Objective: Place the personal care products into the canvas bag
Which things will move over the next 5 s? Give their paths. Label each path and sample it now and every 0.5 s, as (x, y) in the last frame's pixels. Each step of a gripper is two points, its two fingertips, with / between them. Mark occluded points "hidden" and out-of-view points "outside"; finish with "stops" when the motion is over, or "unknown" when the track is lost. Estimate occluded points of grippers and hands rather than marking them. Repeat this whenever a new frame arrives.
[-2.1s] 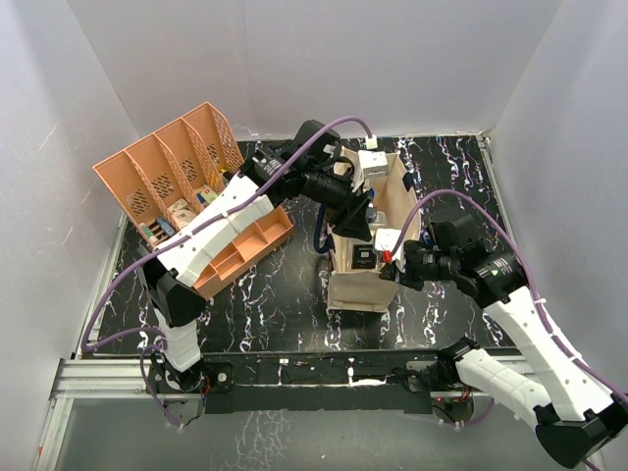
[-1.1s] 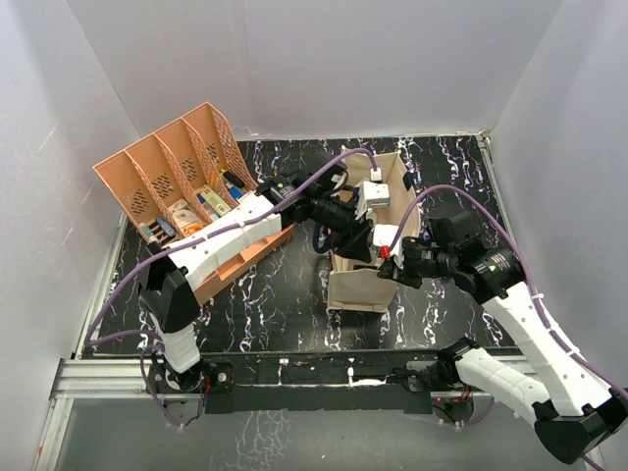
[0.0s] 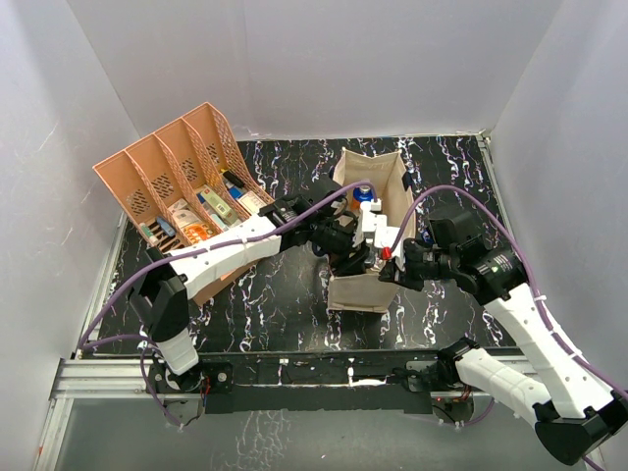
robot's left gripper: (369, 265)/(368, 280) (369, 271)/(368, 286) (368, 272)/(367, 288) (368, 273)/(365, 299) (365, 277)/(363, 294) (364, 276)/(362, 294) (355, 276)/(354, 293) (357, 275)/(356, 292) (369, 271)/(370, 287) (374, 270)/(376, 284) (373, 271)/(375, 282)
robot's right gripper: (379, 277)/(379, 274) (378, 278)/(379, 275) (378, 280)/(378, 277) (378, 283)/(378, 280) (378, 286)/(379, 280) (379, 291)/(379, 280) (379, 293)/(378, 282) (379, 292)/(379, 282) (382, 293)/(382, 283) stops

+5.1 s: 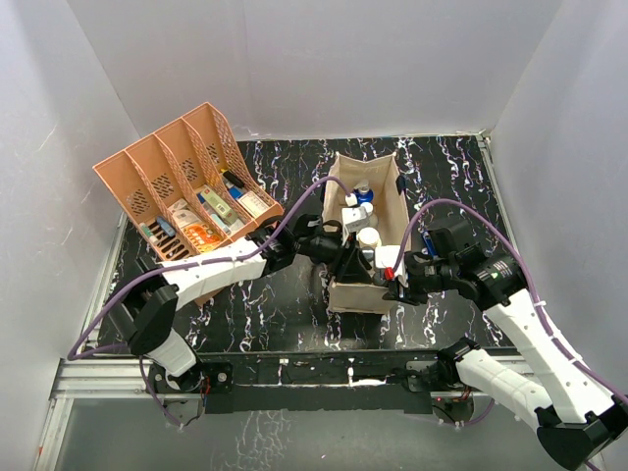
robot's left gripper: (371, 271)/(373, 282) (364, 269)/(364, 284) (352, 269)/(350, 293) (352, 276)/(350, 292) (354, 284)/(354, 288) (355, 284)/(355, 286) (355, 285)/(354, 286) (358, 276)/(357, 278) (358, 275)/(358, 277) (360, 273)/(360, 275) (366, 262)/(366, 263)
robot's right gripper: (382, 296)/(382, 287) (380, 294)/(380, 285) (380, 293)/(380, 283) (380, 277)/(382, 265) (379, 260)/(381, 255) (380, 270)/(381, 266) (378, 270)/(379, 268) (373, 273)/(374, 270) (371, 273)/(372, 270) (368, 273)/(368, 270) (366, 275)/(366, 272)

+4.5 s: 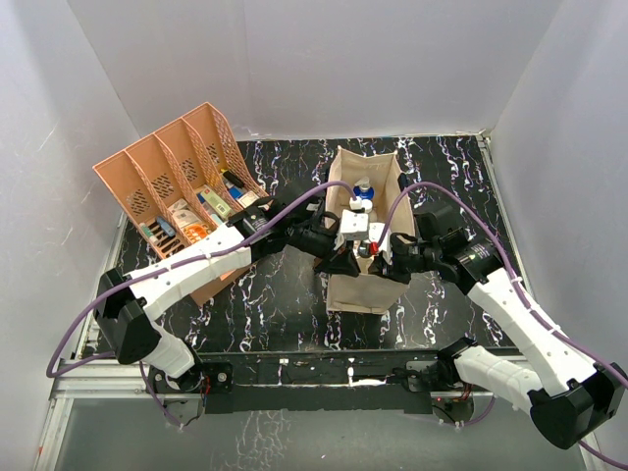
robot's left gripper: (360, 273)/(360, 275) (366, 260)/(366, 262) (357, 260)/(357, 262) (356, 257)/(352, 279) (365, 267)/(361, 287) (364, 276)/(364, 278) (363, 276)/(363, 278) (361, 262)/(354, 292) (355, 265)/(350, 290) (349, 274)/(348, 277) (351, 275)/(350, 277)
robot's right gripper: (368, 273)/(368, 270) (366, 275)/(366, 272) (365, 274)/(365, 270) (373, 260)/(377, 250) (375, 263)/(378, 256) (371, 268)/(372, 262) (365, 266)/(366, 262) stops

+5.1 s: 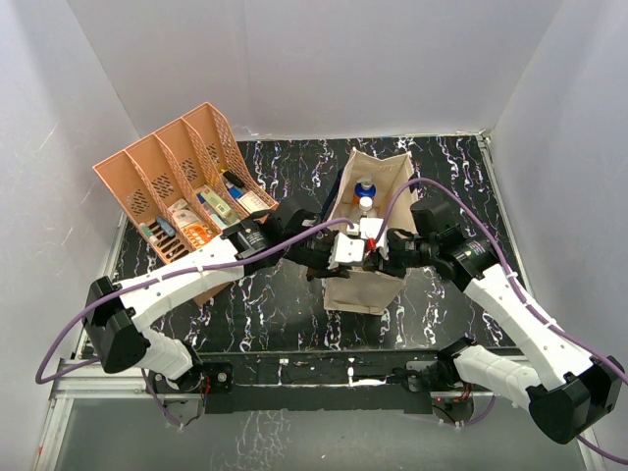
beige canvas bag: (368, 233) (369, 234) (365, 237) (361, 241) stops
orange bottle with blue top: (364, 191) (367, 193) (363, 196) (355, 201) (351, 203) stops
clear bottle with white cap: (365, 211) (363, 213) (359, 217) (354, 223) stops
robot's left gripper: (351, 274)/(351, 277) (353, 275)/(353, 278) (350, 275)/(350, 278) (340, 282)/(339, 285) (346, 268)/(342, 291) (324, 226)/(333, 252) (291, 203)/(311, 212) (298, 208)/(319, 211) (305, 208)/(324, 209) (323, 215)/(325, 215) (325, 214)/(327, 214)
robot's right gripper: (364, 266)/(364, 263) (365, 275)/(365, 272) (362, 271)/(363, 267) (365, 259)/(367, 252) (365, 238)/(369, 229) (392, 198)/(401, 189) (401, 191)/(419, 178) (412, 200)/(431, 188) (411, 207)/(430, 195) (412, 212)/(431, 200) (410, 215)/(429, 203)

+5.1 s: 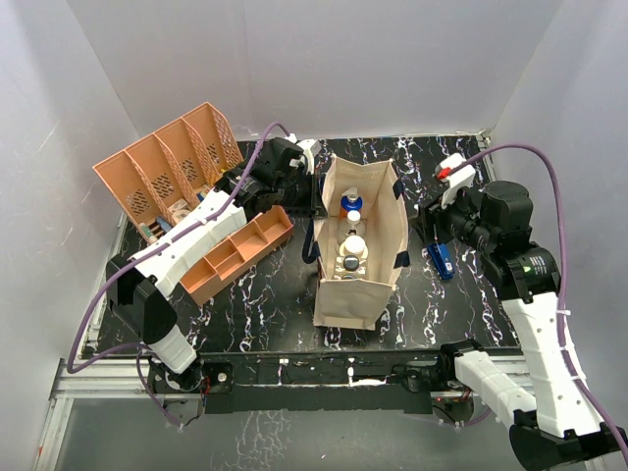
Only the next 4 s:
robot's left gripper: (325, 214)/(327, 214) (324, 216)/(325, 216) (323, 215)/(325, 216) (319, 214)/(320, 214) (313, 213)/(315, 213) (291, 189)/(311, 191) (220, 144)/(260, 157) (189, 152)/(232, 163) (161, 151)/(206, 155)
robot's right gripper: (409, 218)/(428, 206) (396, 229)/(417, 218) (397, 224)/(400, 223) (392, 202)/(395, 202) (394, 192)/(398, 190) (398, 177)/(409, 172) (396, 180)/(430, 162) (426, 163)/(470, 148) (464, 154)/(515, 146)

